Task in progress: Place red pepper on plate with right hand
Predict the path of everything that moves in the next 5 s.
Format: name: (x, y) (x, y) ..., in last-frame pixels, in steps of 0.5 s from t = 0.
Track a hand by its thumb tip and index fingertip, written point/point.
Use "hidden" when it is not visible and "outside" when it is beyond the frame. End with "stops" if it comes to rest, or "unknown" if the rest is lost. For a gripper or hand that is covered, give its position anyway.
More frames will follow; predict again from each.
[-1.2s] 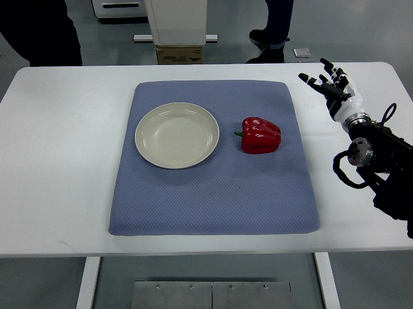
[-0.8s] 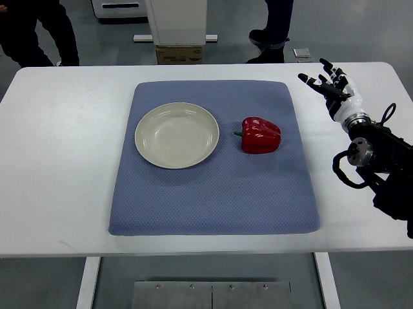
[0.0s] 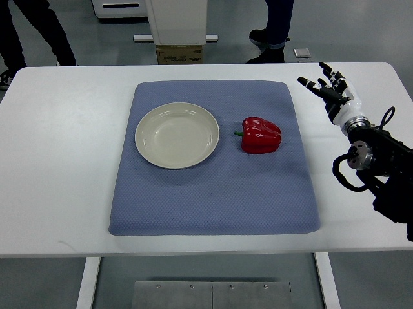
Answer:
red bell pepper: (260, 135) (260, 135) (260, 135) (260, 135) (260, 135) (260, 135) (260, 135) (260, 135) (260, 135) (260, 135) (256, 126)
five-fingered robot hand: (298, 79)/(319, 63) (295, 78)/(315, 62) (292, 78)/(310, 61) (289, 81)/(306, 58) (273, 94)/(286, 57) (260, 117)/(257, 75) (254, 132)/(241, 90) (251, 140)/(236, 100) (252, 149)/(236, 110) (255, 154)/(240, 118) (252, 145)/(238, 110)

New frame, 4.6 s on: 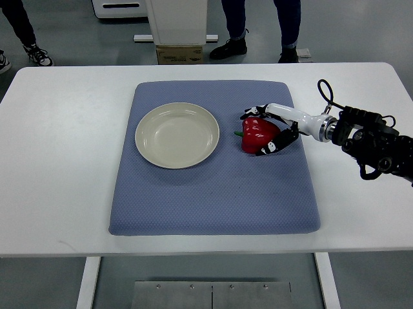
red bell pepper: (260, 135) (255, 124) (250, 113) (214, 115) (201, 116) (191, 125) (184, 134) (191, 139) stops
five-fingered robot hand: (256, 154)/(241, 118) (251, 142)/(238, 108) (246, 130)/(235, 98) (211, 132)/(199, 98) (197, 133)/(184, 100) (189, 142)/(173, 108) (183, 151)/(166, 117) (188, 155)/(173, 120) (200, 146)/(183, 108) (232, 114)/(233, 79) (261, 93)/(275, 65)

